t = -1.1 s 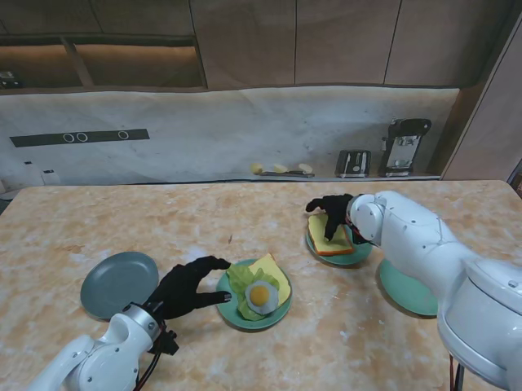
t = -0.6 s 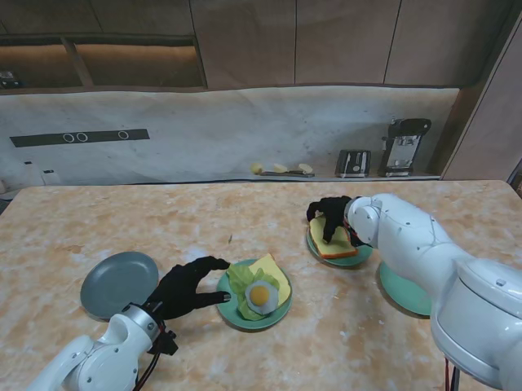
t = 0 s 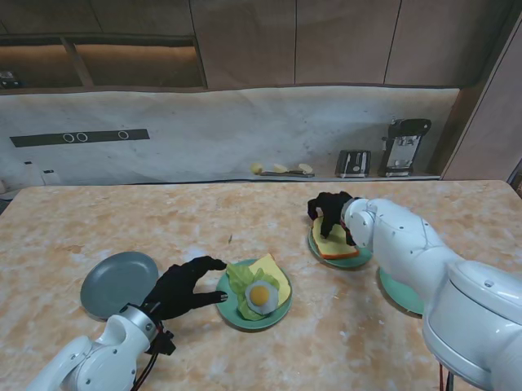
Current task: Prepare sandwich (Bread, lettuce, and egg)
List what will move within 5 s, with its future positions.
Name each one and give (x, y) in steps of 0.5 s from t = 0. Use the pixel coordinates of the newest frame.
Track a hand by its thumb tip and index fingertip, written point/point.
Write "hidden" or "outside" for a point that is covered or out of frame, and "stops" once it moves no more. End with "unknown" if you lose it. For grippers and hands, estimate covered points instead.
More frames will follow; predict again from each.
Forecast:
bread slice: (334, 238) (331, 236) (327, 234) (327, 231) (329, 229) (308, 237) (272, 257) (255, 276) (252, 286) (255, 287) (258, 287)
left hand: (228, 296)/(226, 266) (226, 296)/(225, 266) (227, 297)/(226, 266) (229, 298)/(228, 267) (230, 297)/(228, 266) (225, 298)/(223, 267) (219, 301)/(217, 270) (216, 302)/(214, 270) (217, 302)/(215, 271) (220, 303)/(218, 272) (223, 304)/(221, 273)
right hand: (323, 237)/(313, 219) (319, 229)/(314, 216) (317, 226)/(314, 214) (321, 222)/(318, 210) (326, 220)/(323, 208) (307, 226)/(306, 213) (274, 244)/(276, 230) (257, 260)/(261, 246) (256, 269)/(258, 254) (263, 270)/(263, 255) (271, 275)/(272, 256)

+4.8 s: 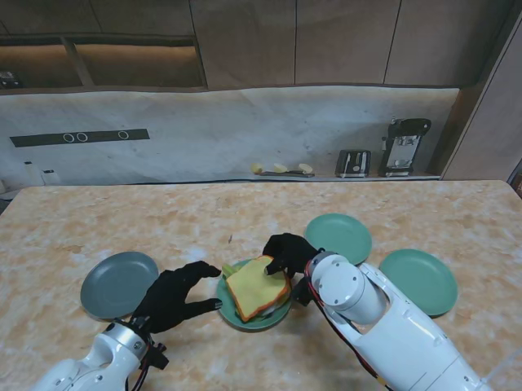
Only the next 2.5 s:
left hand: (222, 304)/(220, 273) (224, 304)/(223, 272) (226, 302)/(225, 270) (228, 296)/(226, 266) (232, 301)/(232, 267) (232, 309)/(232, 275)
right hand: (266, 271)/(265, 256) (275, 279)/(278, 257) (288, 267)/(293, 235) (305, 271)/(307, 228) (319, 322)/(321, 274) (323, 327)/(326, 280)

